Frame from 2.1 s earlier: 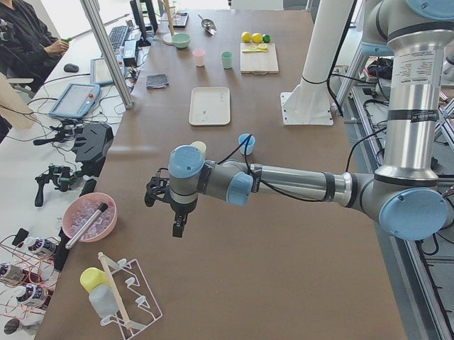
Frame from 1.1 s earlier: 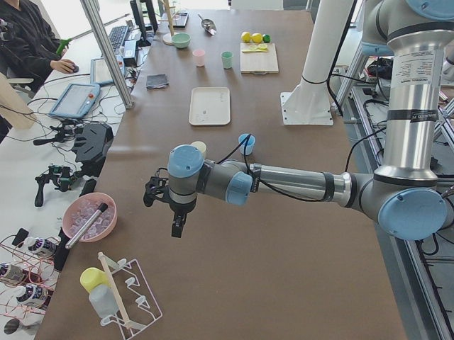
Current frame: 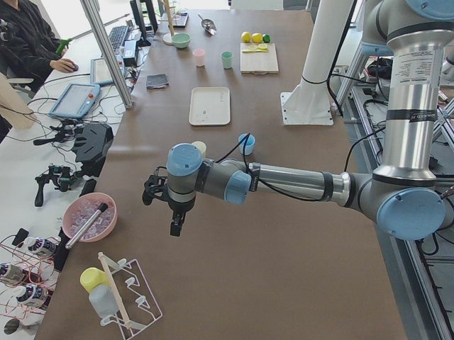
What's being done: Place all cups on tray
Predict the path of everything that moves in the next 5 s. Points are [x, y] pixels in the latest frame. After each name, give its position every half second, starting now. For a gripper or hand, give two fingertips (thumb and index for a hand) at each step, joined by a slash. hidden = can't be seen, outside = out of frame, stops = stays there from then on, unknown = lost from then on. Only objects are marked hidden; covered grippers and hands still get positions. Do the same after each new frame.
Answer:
hand on the left: [72, 62]/[76, 67] [69, 58]/[72, 63] [67, 54]/[67, 59] [65, 50]/[63, 55] [65, 56]/[68, 60] [67, 59]/[71, 63] [69, 61]/[73, 65] stops
hand on the right: [65, 47]/[67, 50] [75, 41]/[78, 43] [85, 34]/[88, 37] [95, 28]/[99, 31] [70, 43]/[74, 46] [64, 47]/[67, 50] stops
robot's left gripper: [177, 232]/[183, 208] [177, 232]/[183, 208] [176, 231]/[183, 207] [176, 231]/[183, 207] [175, 228]/[182, 205] [170, 213]/[181, 193] [168, 191]/[179, 174] [173, 179]/[180, 161] stops
robot's right gripper: [229, 7]/[229, 1] [229, 7]/[229, 1] [229, 7]/[229, 1] [230, 7]/[229, 1] [229, 6]/[228, 0] [225, 5]/outside [220, 13]/[220, 8] [218, 28]/[216, 23] [219, 44]/[219, 39] [222, 53]/[222, 47] [225, 55]/[225, 49]

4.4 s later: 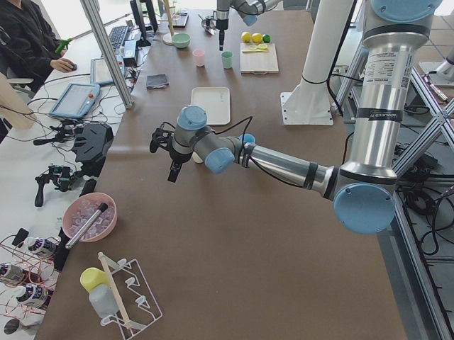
green cup: [227, 60] [227, 60] [228, 60] [227, 61] [221, 64] [216, 67] [214, 73] [214, 82] [214, 90] stops
robot's left gripper: [171, 180]/[178, 161] [172, 180]/[178, 161] [172, 180]/[178, 161] [171, 179]/[178, 160] [171, 180]/[178, 161] [171, 179]/[178, 160] [171, 178]/[178, 160] [172, 177]/[178, 159] [176, 171]/[182, 153] [193, 157]/[197, 139] [225, 148]/[227, 131]
robot's right gripper: [221, 51]/[221, 46] [224, 54]/[225, 49] [227, 57]/[227, 52] [228, 57]/[228, 57] [223, 54]/[223, 54] [216, 60]/[216, 60] [215, 75]/[215, 75] [215, 87]/[215, 86] [213, 86]/[214, 83] [204, 73]/[207, 67] [194, 53]/[197, 47]

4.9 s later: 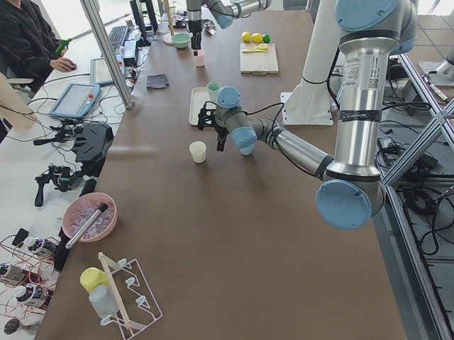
blue cup: [246, 144] [246, 144] [246, 144] [245, 142] [244, 140] [237, 130] [227, 118] [217, 105] [216, 103] stops
robot's left gripper: [220, 149]/[223, 132] [237, 148]/[239, 132] [239, 151]/[241, 137] [241, 153]/[243, 139] [244, 150]/[245, 144] [238, 136]/[238, 136] [224, 114]/[224, 114] [217, 110]/[217, 109] [215, 108]/[215, 107] [212, 104]/[212, 103] [216, 105]/[216, 104]
robot's right gripper: [195, 56]/[199, 51] [190, 41]/[192, 35] [191, 34]/[193, 28] [191, 31]/[193, 26] [194, 32]/[196, 26] [197, 35]/[198, 28] [198, 44]/[199, 37] [198, 54]/[199, 47] [200, 57]/[201, 54] [199, 52]/[199, 52] [195, 46]/[195, 46]

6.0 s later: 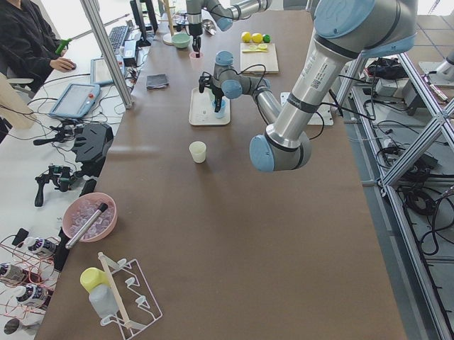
pink cup: [196, 61] hidden hidden [199, 91] [199, 91] [199, 91] [199, 91] [199, 91] [199, 91] hidden hidden
cream cup: [198, 152] [198, 152] [198, 152] [198, 152] [198, 152] [198, 152] [198, 152] [198, 152] [193, 131] [195, 122] [199, 114]
robot's left gripper: [216, 112]/[216, 107] [196, 114]/[199, 100] [182, 128]/[187, 113] [180, 144]/[186, 128] [186, 150]/[191, 134] [190, 155]/[195, 140] [192, 162]/[197, 147] [197, 160]/[199, 150] [193, 138]/[193, 137] [197, 116]/[197, 116] [204, 110]/[204, 109]
robot's right gripper: [198, 59]/[198, 59] [204, 72]/[204, 72] [202, 81]/[202, 81] [200, 86]/[200, 86] [196, 82]/[199, 77] [189, 69]/[194, 63] [188, 58]/[193, 53] [187, 53]/[192, 48] [190, 46]/[194, 42] [197, 38]/[199, 33] [197, 32]/[198, 27]

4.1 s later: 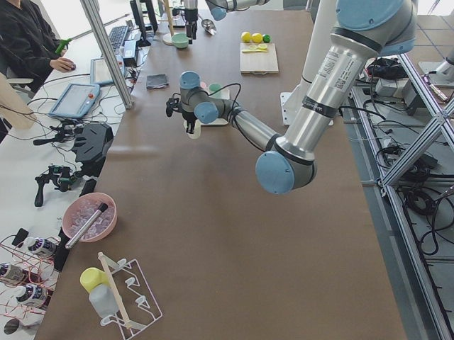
cream cup: [192, 128] [196, 120] [199, 113] [202, 107] stops
hand on the left: [71, 62]/[75, 66] [68, 59]/[72, 63] [65, 56]/[69, 60] [63, 51]/[67, 56] [60, 40]/[67, 47] [61, 42]/[67, 47] stops
robot's left gripper: [192, 133]/[192, 132] [199, 114]/[199, 114] [203, 110]/[203, 109] [201, 112]/[201, 111] [202, 114]/[203, 111] [197, 118]/[199, 104] [177, 132]/[182, 119] [165, 166]/[172, 151] [165, 206]/[175, 186] [186, 233]/[192, 209] [192, 237]/[197, 213]
robot's right gripper: [191, 45]/[194, 40] [197, 37]/[199, 32] [196, 31]/[198, 26] [198, 24]/[199, 18] [203, 14]/[204, 8] [215, 7]/[215, 2] [228, 5]/outside [231, 4]/outside [227, 2]/outside [224, 4]/outside [222, 4]/outside

